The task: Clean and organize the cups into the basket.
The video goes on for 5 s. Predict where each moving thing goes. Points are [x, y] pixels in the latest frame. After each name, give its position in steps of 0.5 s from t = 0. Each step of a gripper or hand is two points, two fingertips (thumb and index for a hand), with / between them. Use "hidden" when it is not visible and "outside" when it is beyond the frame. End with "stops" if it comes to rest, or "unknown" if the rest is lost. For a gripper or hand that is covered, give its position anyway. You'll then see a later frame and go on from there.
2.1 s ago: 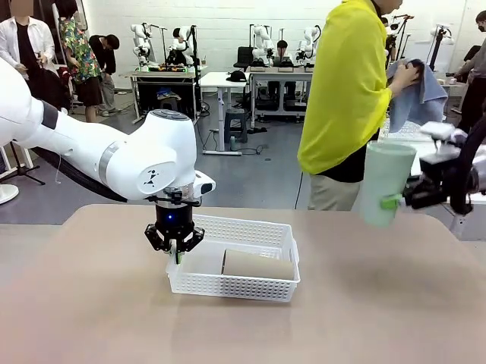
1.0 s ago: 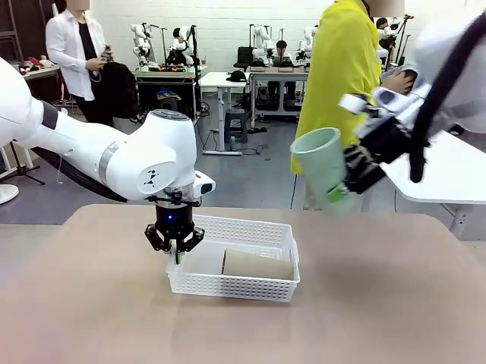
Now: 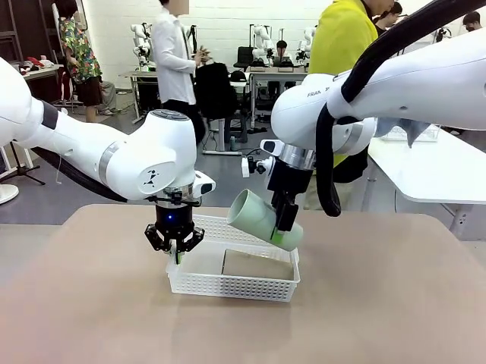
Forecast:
mint green cup: [264, 221] [262, 222] [263, 224] [262, 230] [257, 236] [257, 242] [257, 246] stops
brown cup: hidden hidden hidden hidden hidden hidden hidden hidden hidden [395, 86] [396, 133]
blue cloth: [406, 108] [406, 107] [406, 106] [406, 104] [406, 104] [406, 104] [405, 106] [409, 108] [407, 112] [398, 120] [396, 132]
hand on the left: outside outside outside outside [402, 71]/[413, 74] [406, 71]/[419, 74] outside [402, 73]/[412, 77] [407, 74]/[418, 81] [416, 77]/[430, 86] [401, 109]/[418, 124]
robot's right gripper: [273, 226]/[275, 241] [270, 227]/[273, 242] [271, 227]/[274, 243] [271, 232]/[274, 249] [264, 238]/[267, 254] [265, 240]/[268, 257] [264, 235]/[269, 253] [335, 238]/[350, 262] [425, 258]/[451, 294] [446, 252]/[471, 283] [446, 250]/[471, 281]

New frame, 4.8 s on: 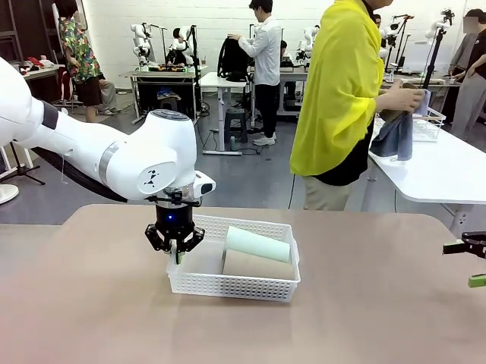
brown cup: [397, 103] [394, 177] [387, 232] [382, 260] [382, 260] [373, 258] [373, 257] [376, 257] [376, 254] [375, 249] [374, 244]
blue cloth: [396, 131] [395, 133] [396, 132] [395, 131] [389, 129] [378, 129] [378, 128] [382, 128] [396, 128] [417, 127] [438, 125]
hand on the left: [399, 80]/[424, 92] [402, 152]/[409, 171] [400, 199]/[385, 219] [396, 207]/[381, 220] [422, 129]/[429, 136] [397, 94]/[408, 99] [391, 88]/[402, 92] [399, 88]/[410, 91] [421, 87]/[430, 92] [451, 86]/[457, 94] [481, 85]/[484, 96]
hand on the right: outside [411, 106]/[405, 108] [411, 107]/[404, 108] [408, 105]/[401, 108] [399, 101]/[393, 103] [389, 92]/[385, 97] [388, 88]/[385, 95] [395, 88]/[392, 95] [407, 86]/[403, 93] [421, 83]/[417, 91] [436, 80]/[431, 89]
robot's right gripper: [445, 251]/[470, 281] [446, 250]/[471, 281] [446, 250]/[471, 281] [446, 250]/[471, 281] [422, 252]/[442, 280] [387, 257]/[404, 284] [388, 259]/[404, 285] [383, 255]/[395, 279] [372, 250]/[382, 273] [355, 262]/[359, 270] [356, 245]/[367, 263]

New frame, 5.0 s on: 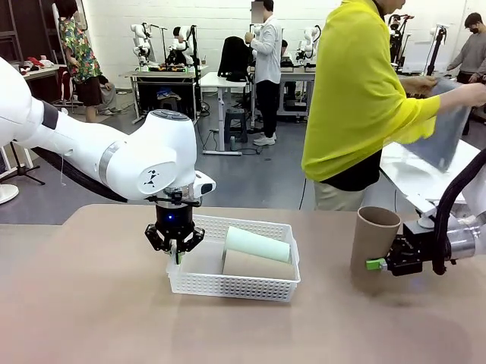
brown cup: [374, 244] [391, 178] [389, 185] [323, 174] [292, 210] [273, 220] [269, 221] [267, 220] [260, 223] [260, 236] [259, 239]
blue cloth: [438, 125] [425, 148] hidden [431, 165] [429, 163] [428, 159] [433, 164] [443, 166] stops
hand on the left: [481, 85]/[484, 96] [437, 121]/[445, 133] [440, 137]/[448, 146] [456, 159]/[462, 169] [427, 148]/[423, 159] [432, 138]/[425, 147] [451, 158]/[454, 169] [447, 164]/[455, 173] [397, 155]/[396, 165] [372, 178]/[367, 189] [368, 184]/[363, 194]
robot's right gripper: [356, 245]/[367, 263] [363, 193]/[383, 211] [363, 196]/[382, 213] [315, 184]/[323, 200] [308, 222]/[308, 236] [280, 229]/[279, 243] [280, 228]/[279, 242] [279, 228]/[278, 242] [269, 225]/[267, 243] [271, 241]/[268, 259] [270, 241]/[267, 260]

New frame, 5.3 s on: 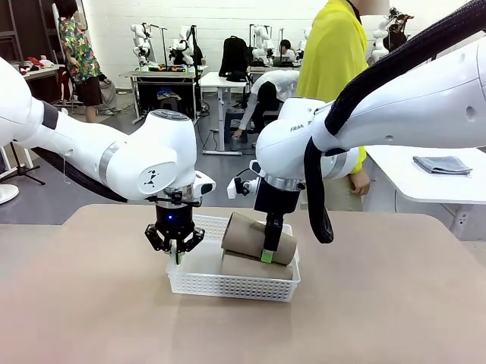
hand on the left: [368, 184]/[363, 194] [372, 186]/[366, 197] [376, 191]/[368, 201] [372, 197]/[360, 204] [373, 195]/[361, 202] [373, 195]/[361, 202] [373, 195]/[361, 202] [373, 195]/[361, 202] [369, 195]/[357, 202] stops
robot's right gripper: [268, 240]/[265, 260] [268, 235]/[265, 256] [311, 204]/[313, 221] [405, 244]/[424, 266] [403, 242]/[423, 265] [404, 242]/[424, 265] [411, 241]/[430, 262] [482, 252]/outside outside outside outside

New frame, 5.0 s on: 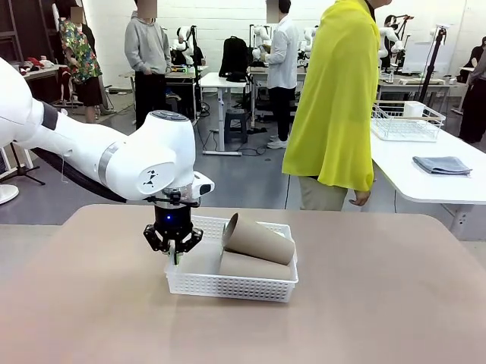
mint green cup: [255, 246] [209, 242] [159, 240] [127, 239] [117, 238] [123, 237] stops
brown cup: [257, 240] [208, 236] [156, 235] [124, 235] [113, 234] [119, 232] stops
beige cup: [254, 271] [202, 265] [148, 265] [117, 265] [106, 264] [110, 262] stops
white plastic basket: [232, 260] [182, 256] [128, 256] [95, 257] [86, 257] [93, 254] stops
robot's left gripper: [177, 262]/[174, 262] [126, 255]/[124, 254] [70, 260]/[68, 260] [29, 265]/[27, 265] [28, 266]/[26, 266] [46, 259]/[29, 258] [50, 260]/[30, 259] [58, 256]/[22, 255] [57, 240]/[12, 244] [57, 229]/[6, 233] [55, 234]/[5, 239]

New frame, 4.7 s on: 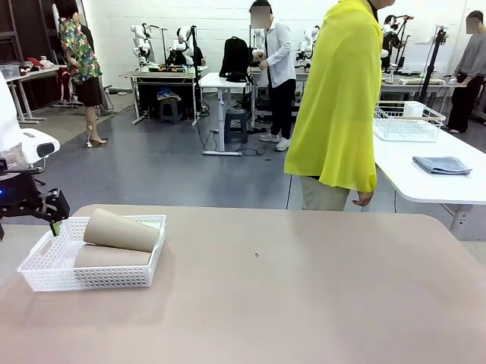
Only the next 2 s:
robot's left gripper: [54, 232]/[3, 237] [51, 224]/[6, 236] outside outside outside

